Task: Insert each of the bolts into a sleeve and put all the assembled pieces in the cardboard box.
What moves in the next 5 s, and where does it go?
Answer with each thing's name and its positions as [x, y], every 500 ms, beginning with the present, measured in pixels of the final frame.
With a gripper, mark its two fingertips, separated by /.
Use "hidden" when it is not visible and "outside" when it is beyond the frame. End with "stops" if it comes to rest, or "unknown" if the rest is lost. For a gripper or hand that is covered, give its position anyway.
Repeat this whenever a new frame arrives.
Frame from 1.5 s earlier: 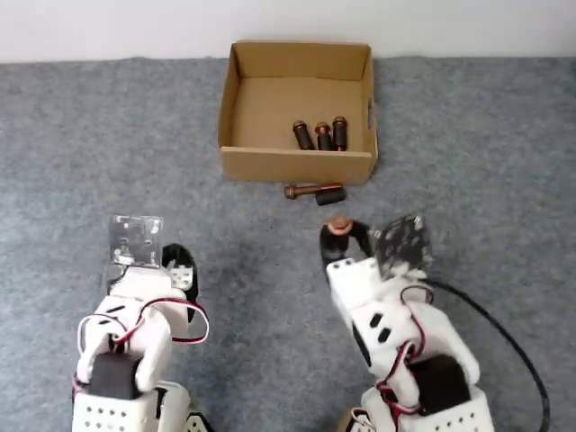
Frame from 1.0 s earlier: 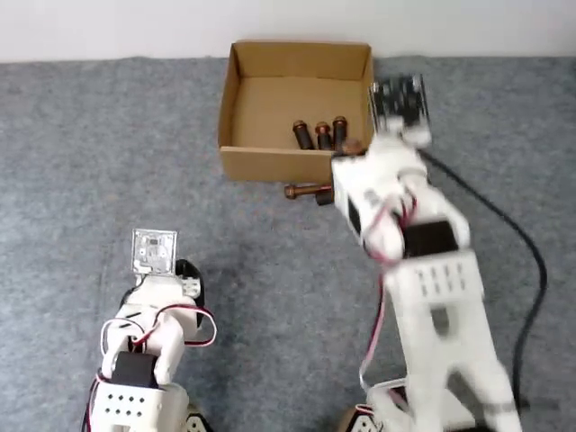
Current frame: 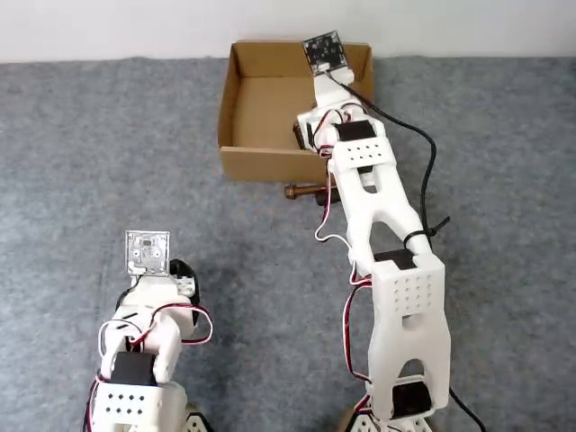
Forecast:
bolt and sleeve assembly: [303, 138] [288, 142] [273, 147] [267, 149] stops
left gripper: [171, 262]/[177, 261] [166, 261]/[172, 260] [161, 260]/[167, 260] [158, 260]/[165, 259] [158, 260]/[165, 259] [158, 260]/[165, 259] [158, 260]/[165, 259] [159, 260]/[166, 259] [162, 260]/[168, 259] [172, 258]/[178, 258] [188, 241]/[208, 244]
right gripper: [311, 133]/[327, 130] [312, 134]/[331, 128] [313, 135]/[336, 127] [323, 164]/[341, 148] [329, 201]/[339, 177] [329, 210]/[334, 187] [329, 207]/[331, 188] [331, 205]/[333, 190] [334, 208]/[341, 194] [384, 217]/[397, 205] [449, 256]/[464, 254]

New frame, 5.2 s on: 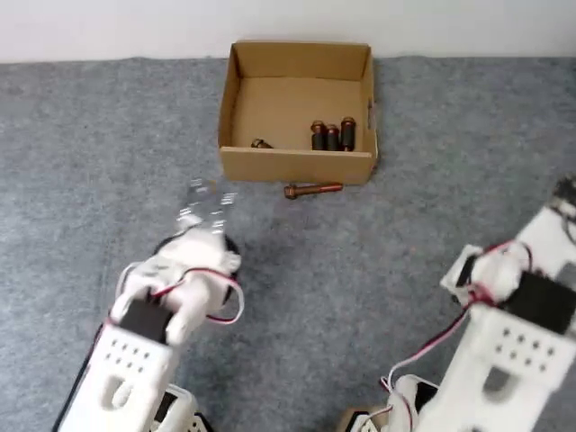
copper bolt: [313, 190] [313, 190] [313, 190] [313, 190] hidden hidden hidden [312, 190] [310, 196] [307, 204] hidden
left gripper: [194, 229]/[224, 236] [235, 212]/[254, 225] [275, 194]/[283, 213] [297, 188]/[300, 208] [299, 190]/[300, 209] [299, 192]/[299, 210] [297, 188]/[298, 209] [296, 186]/[299, 204] [292, 192]/[294, 205] [281, 212]/[280, 229] [272, 220]/[272, 246]
right gripper: [470, 278]/[485, 282] [469, 288]/[483, 293] [468, 298]/[481, 305] [468, 302]/[481, 310] [469, 299]/[482, 306] [473, 289]/[486, 296] [476, 278]/[491, 285] [477, 275]/[492, 281] [477, 274]/[492, 280] [478, 272]/[494, 277] [479, 267]/[498, 272]

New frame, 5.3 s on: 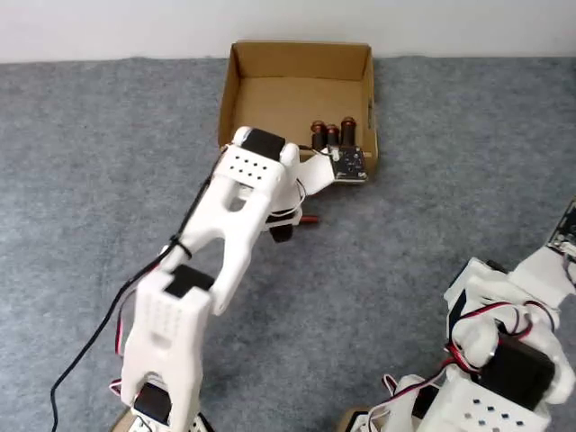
copper bolt: [290, 220] [290, 223] [288, 225] [278, 223] [269, 224] [258, 230] [247, 237] [240, 241] stops
left gripper: [277, 209]/[283, 234] [280, 214]/[283, 231] [280, 218]/[283, 228] [273, 221]/[279, 223] [262, 221]/[272, 220] [240, 214]/[252, 221] [218, 207]/[232, 222] [212, 207]/[221, 230] [231, 217]/[229, 243] [248, 224]/[245, 247] [256, 234]/[255, 248]

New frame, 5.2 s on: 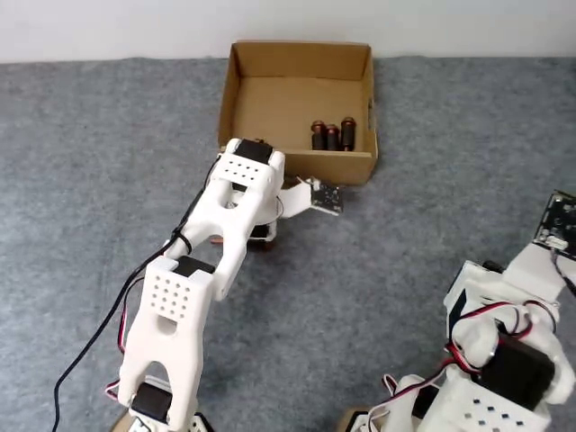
copper bolt: [241, 242] [249, 264] [254, 261] [275, 184] [270, 193] [265, 202] [275, 210] [286, 219] [297, 237] [303, 253] [330, 243]
black sleeve: [488, 271] [474, 272] [426, 278] [393, 266] [349, 259] [304, 252] [305, 253] [306, 253] [305, 256] [304, 257] [330, 247]
left gripper: [258, 238]/[257, 248] [255, 255]/[262, 262] [260, 234]/[269, 239] [267, 168]/[284, 169] [255, 177]/[275, 176] [242, 186]/[266, 184] [255, 196]/[279, 195] [267, 205]/[291, 206] [281, 224]/[303, 228] [283, 233]/[319, 253] [205, 202]/[219, 208]
right gripper: [476, 268]/[497, 272] [464, 268]/[485, 273] [410, 277]/[436, 280] [380, 265]/[404, 265] [335, 259]/[359, 253] [291, 253]/[314, 241] [292, 253]/[314, 241] [293, 254]/[314, 241] [293, 254]/[314, 242] [290, 255]/[314, 242] [319, 241]/[344, 233]

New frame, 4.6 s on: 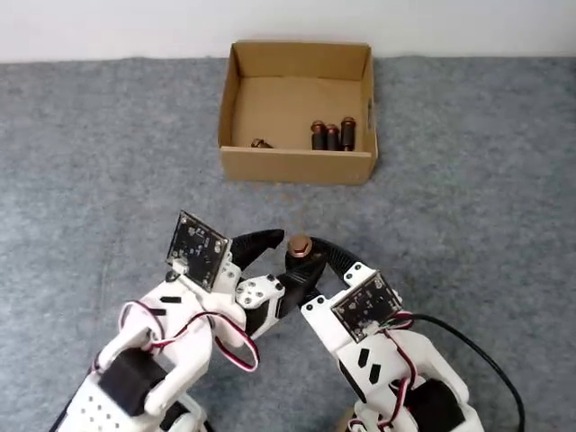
copper bolt: [304, 255] [337, 240] [390, 231] [394, 212] [381, 110] [350, 116] [325, 123] [318, 132] stops
black sleeve: [304, 257] [337, 245] [388, 235] [392, 217] [380, 113] hidden hidden [316, 137] stops
bolt and sleeve assembly: [319, 137] [319, 137] [319, 137] [319, 137] [319, 137] hidden hidden [284, 140] stops
left gripper: [283, 234]/[323, 257] [185, 194]/[193, 195] [161, 254]/[168, 253] stops
right gripper: [290, 255]/[314, 242] [327, 238]/[352, 230] [378, 226]/[403, 229] [381, 209]/[407, 212] [368, 109]/[392, 110] [340, 118]/[360, 118] [316, 127]/[335, 125] [313, 129]/[341, 126] [330, 131]/[359, 129] [361, 132]/[385, 131] [384, 162]/[403, 163]

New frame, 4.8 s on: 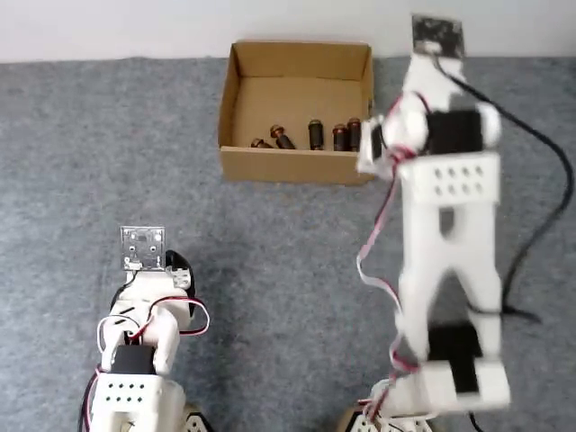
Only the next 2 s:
right gripper: [379, 132]/[400, 133] [392, 207]/[406, 207] [404, 283]/[412, 282] [402, 299]/[409, 300] [400, 316]/[406, 318]

